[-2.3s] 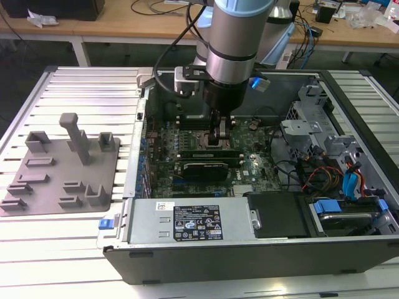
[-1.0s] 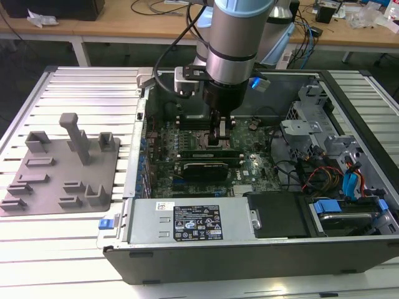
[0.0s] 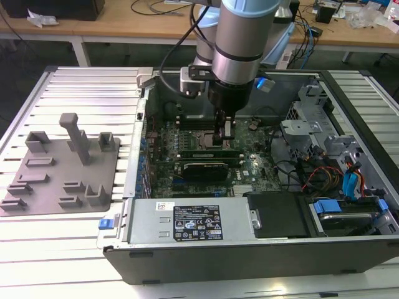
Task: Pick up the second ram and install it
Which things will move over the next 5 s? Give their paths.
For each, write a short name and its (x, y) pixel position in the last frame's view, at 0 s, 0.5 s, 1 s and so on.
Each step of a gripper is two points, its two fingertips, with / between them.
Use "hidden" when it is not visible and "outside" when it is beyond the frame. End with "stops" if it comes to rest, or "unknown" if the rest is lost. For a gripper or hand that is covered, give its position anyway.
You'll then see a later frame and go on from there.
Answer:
gripper: (213, 152)/(213, 152) (218, 152)/(218, 152) (224, 152)/(224, 152) (228, 152)/(228, 152) (232, 154)/(232, 154) (232, 156)/(232, 156) (231, 157)/(231, 157) (231, 158)/(231, 158) (231, 159)/(231, 159) (231, 158)/(231, 158) (232, 155)/(232, 155)

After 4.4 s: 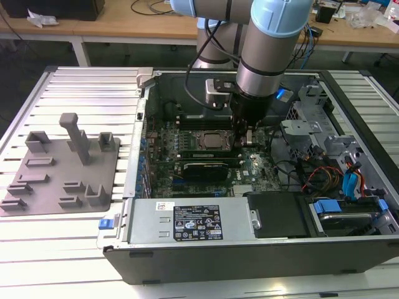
gripper: (231, 159)/(231, 159) (232, 155)/(232, 155) (230, 155)/(230, 155) (227, 155)/(227, 155) (225, 155)/(225, 155) (221, 155)/(221, 155) (218, 155)/(218, 155) (211, 155)/(211, 155) (205, 155)/(205, 155) (200, 155)/(200, 155) (194, 155)/(194, 155)

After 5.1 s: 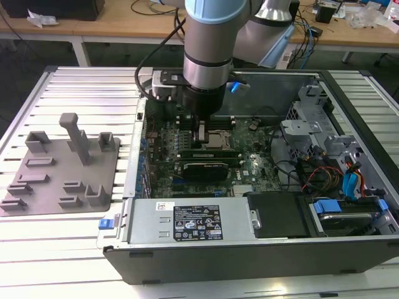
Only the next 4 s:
gripper: (192, 155)/(192, 155) (184, 155)/(184, 155) (175, 155)/(175, 155) (181, 155)/(181, 155) (192, 157)/(192, 157) stops

